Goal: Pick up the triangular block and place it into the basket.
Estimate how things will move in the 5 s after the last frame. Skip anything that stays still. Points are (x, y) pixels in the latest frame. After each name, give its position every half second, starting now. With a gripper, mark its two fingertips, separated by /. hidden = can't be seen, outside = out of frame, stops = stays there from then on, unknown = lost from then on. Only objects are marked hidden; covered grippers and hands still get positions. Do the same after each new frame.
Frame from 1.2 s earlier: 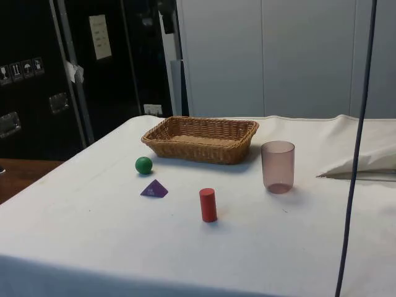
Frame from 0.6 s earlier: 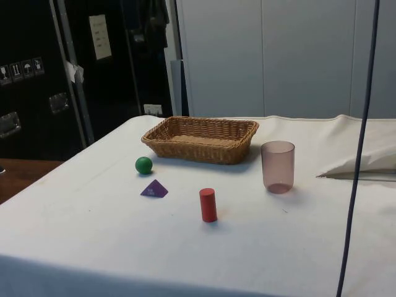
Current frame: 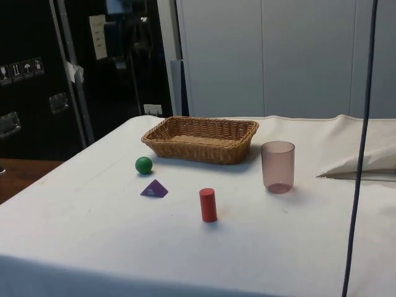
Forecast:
purple triangular block: (155, 189) (155, 189) (155, 189) (155, 189) (155, 189) (155, 189) (153, 184) (151, 178) (146, 163) (144, 141) (151, 126)
black two-finger gripper: (124, 82)/(144, 71) (126, 110)/(145, 97) (131, 134)/(149, 119) (139, 158)/(156, 141) (140, 175)/(158, 157) (144, 186)/(162, 166) (145, 182)/(159, 168) (146, 179)/(155, 170) (143, 164)/(150, 158) (141, 142)/(148, 136) (149, 126)/(156, 121)

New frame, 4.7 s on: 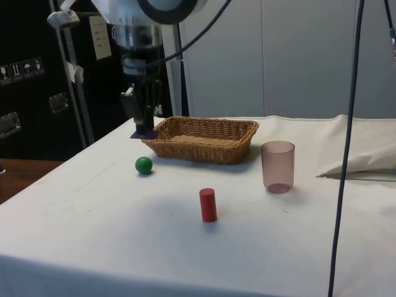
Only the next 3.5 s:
purple triangular block: (144, 132) (156, 121) (171, 116) (188, 116) (198, 124) (200, 132) (202, 134) (204, 137)
black two-finger gripper: (141, 133)/(148, 127) (154, 122)/(161, 117) (169, 116)/(176, 112) (185, 115)/(191, 111) (194, 123)/(201, 119) (197, 131)/(204, 127) (196, 134)/(205, 128) (192, 134)/(204, 121)

